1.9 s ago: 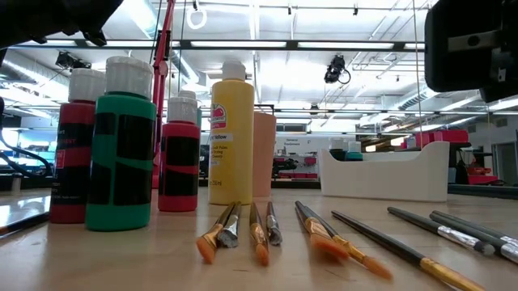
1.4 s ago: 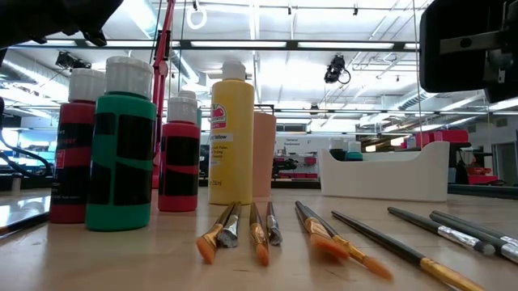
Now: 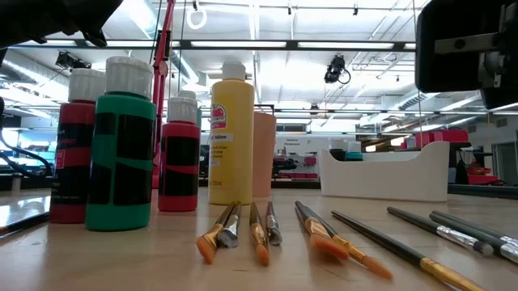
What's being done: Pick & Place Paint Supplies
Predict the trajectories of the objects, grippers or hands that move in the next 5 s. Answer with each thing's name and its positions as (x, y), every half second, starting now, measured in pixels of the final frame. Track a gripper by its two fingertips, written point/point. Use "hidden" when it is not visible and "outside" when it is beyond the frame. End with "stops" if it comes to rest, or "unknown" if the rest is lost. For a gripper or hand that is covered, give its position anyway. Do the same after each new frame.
blue paint bottle: hidden hidden hidden (347, 114) (362, 134) (376, 153) (380, 167) stops
white plastic caddy: (384, 174) (384, 174) (384, 174) (384, 174) (385, 174) (387, 174) (388, 174) (392, 174) stops
robot's left gripper: outside outside (128, 3)/outside (129, 12)/(122, 5) stops
robot's right gripper: outside outside (324, 50)/(324, 52) (332, 86)/(335, 88) (357, 115)/(364, 116) (372, 131)/(380, 133) (368, 141)/(376, 143) (361, 141)/(368, 142) (362, 141)/(372, 140) (353, 108)/(364, 108) (349, 99)/(349, 99)

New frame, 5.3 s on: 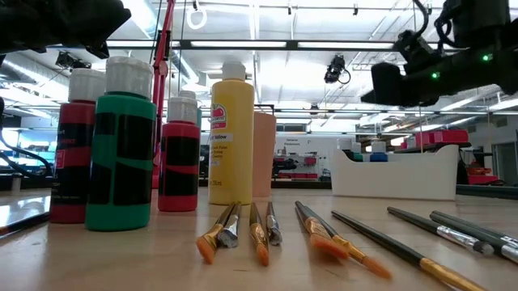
robot's left gripper: (129, 12)/(122, 4) (129, 12)/(122, 4) (129, 12)/(122, 4) (129, 11)/(122, 4) (129, 11)/(122, 5) (129, 11)/(122, 5) (129, 11)/(122, 5) (129, 11)/(121, 3) (123, 16)/(111, 8) (139, 58)/(127, 48) (142, 85)/(129, 78)
robot's right gripper: (361, 102)/(361, 102) (371, 114)/(371, 114) (391, 151)/(391, 151) (395, 166)/(395, 166) (384, 167)/(384, 167) (381, 164)/(381, 164) (372, 147)/(372, 147) (341, 95)/(341, 95) (321, 64)/(321, 64) (320, 57)/(321, 62) (320, 56)/(321, 63)

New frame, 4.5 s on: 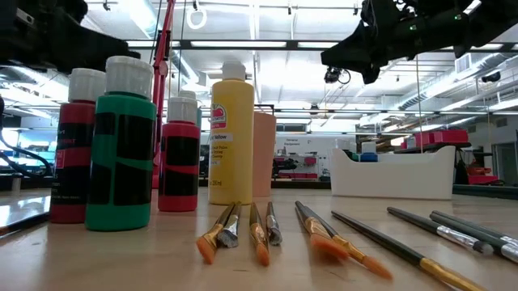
green paint bottle: hidden hidden hidden hidden hidden hidden hidden hidden (166, 74) (184, 26) (191, 44)
robot's left gripper: (139, 58)/(127, 48) (142, 85)/(129, 78) (141, 99)/(128, 93) (142, 105)/(128, 99) (135, 104)/(118, 94) (133, 123)/(114, 112) (135, 122)/(121, 117) (146, 91)/(133, 86) (167, 36)/(158, 31) outside (189, 8)/(183, 2)
robot's right gripper: (320, 57)/(321, 62) (320, 56)/(321, 63) (320, 56)/(321, 63) (320, 56)/(321, 63) (320, 56)/(321, 63) (319, 51)/(320, 58) (319, 50)/(320, 57) (319, 49)/(320, 57) (299, 43)/(298, 55) (235, 23)/(238, 37) (193, 18)/(194, 35)

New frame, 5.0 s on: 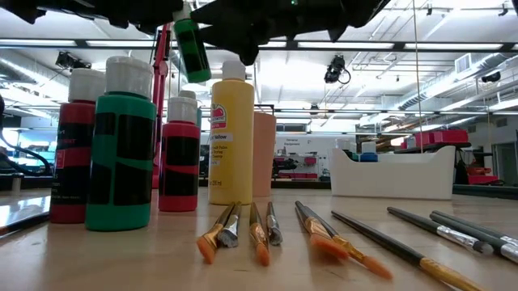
green paint bottle: (191, 44) (192, 43) (194, 41) (196, 44) (231, 32) (307, 34) (353, 101) (364, 132) (369, 151) (366, 155) (366, 157)
robot's right gripper: (193, 18)/(194, 35) (190, 18)/(191, 31) (191, 21)/(191, 31) (194, 36)/(195, 45) (217, 25)/(220, 32) (315, 3)/(318, 9) (347, 96)/(353, 98) (362, 133)/(367, 135) (360, 147)/(365, 147) stops

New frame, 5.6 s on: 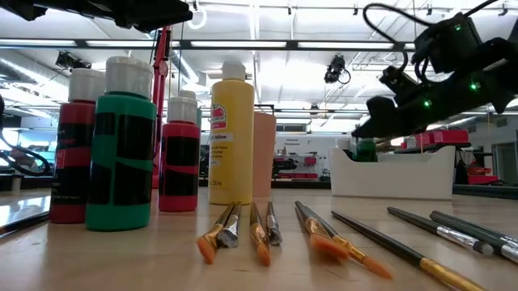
robot's left gripper: (192, 14)/(189, 8) (192, 14)/(189, 8) (192, 14)/(189, 9) (192, 14)/(189, 8) (192, 14)/(189, 9) (192, 14)/(189, 9) (192, 12)/(188, 6) (184, 22)/(162, 7) (188, 85)/(161, 73) (197, 120)/(175, 106) (199, 119)/(170, 102)
robot's right gripper: (352, 133)/(358, 133) (349, 130)/(355, 130) (346, 131)/(352, 132) (346, 145)/(353, 145) (341, 131)/(346, 131) (321, 55)/(322, 61) (279, 20)/(274, 35) outside/(278, 18) stops

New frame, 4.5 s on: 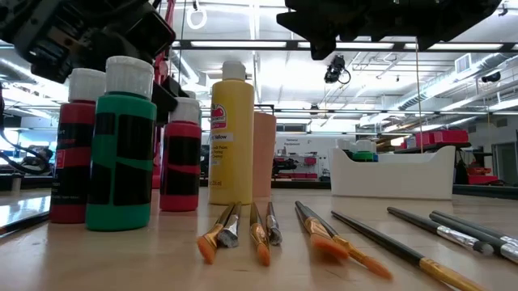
bright red paint bottle: (181, 156) (180, 156) (180, 156) (199, 127) (217, 98) (236, 74) (237, 75) (243, 75) (246, 74) (311, 54) (357, 37)
robot's left gripper: (197, 120)/(175, 106) (199, 119)/(170, 102) (203, 148)/(169, 138) (201, 142)/(181, 136) (233, 87)/(214, 77) (254, 64)/(236, 57) (256, 63)/(239, 57) (259, 62)/(243, 56) (261, 61)/(242, 54) (261, 61)/(240, 52) (260, 60)/(238, 51)
robot's right gripper: (286, 3)/(278, 19) (286, 3)/(278, 18) (286, 4)/(278, 19) (286, 5)/(278, 20) outside outside/(227, 4) (240, 21)/(226, 35) (237, 31)/(228, 38) (244, 29)/(234, 36) outside/(292, 12) (360, 22)/(356, 25)

